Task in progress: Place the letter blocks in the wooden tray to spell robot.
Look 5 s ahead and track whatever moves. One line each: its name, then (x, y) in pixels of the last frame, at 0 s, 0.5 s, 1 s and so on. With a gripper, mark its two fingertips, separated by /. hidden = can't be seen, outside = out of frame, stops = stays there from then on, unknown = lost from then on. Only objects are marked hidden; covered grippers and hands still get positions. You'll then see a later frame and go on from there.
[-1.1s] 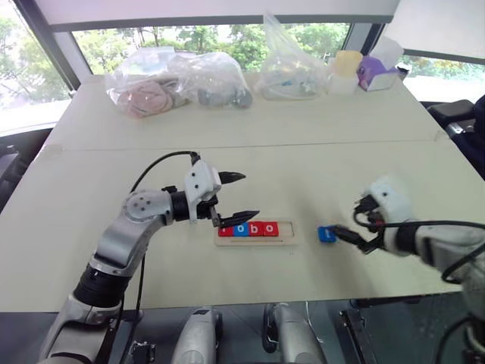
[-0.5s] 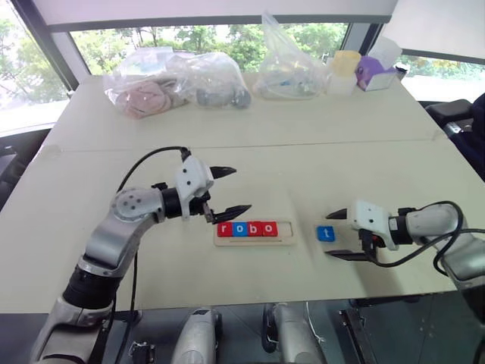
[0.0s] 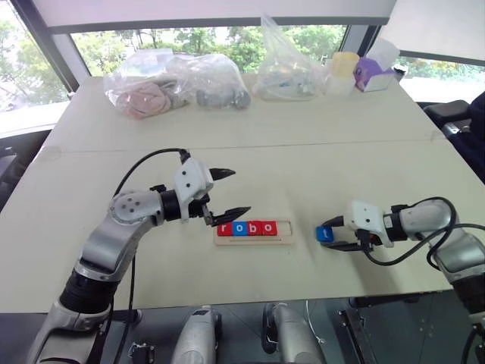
blue letter t block: (324, 234) (304, 232) (284, 231) (286, 228) (287, 226) (287, 227) (286, 227) (286, 227) (286, 227) (283, 228) (280, 228)
left gripper: (236, 172)/(252, 207) (235, 171)/(251, 206) (234, 171)/(251, 206) (234, 172)/(250, 206) (233, 172)/(250, 206) (233, 171)/(251, 205) (233, 171)/(251, 205) (233, 171)/(251, 205) (234, 171)/(251, 205) (217, 192)/(227, 228) (209, 201)/(217, 238)
right gripper: (321, 224)/(321, 245) (301, 223)/(302, 242) (281, 222)/(283, 239) (283, 219)/(285, 236) (284, 218)/(285, 234) (284, 218)/(284, 235) (281, 213)/(285, 244) (290, 196)/(290, 227) (294, 191)/(293, 222) (290, 195)/(290, 226) (298, 198)/(298, 231)

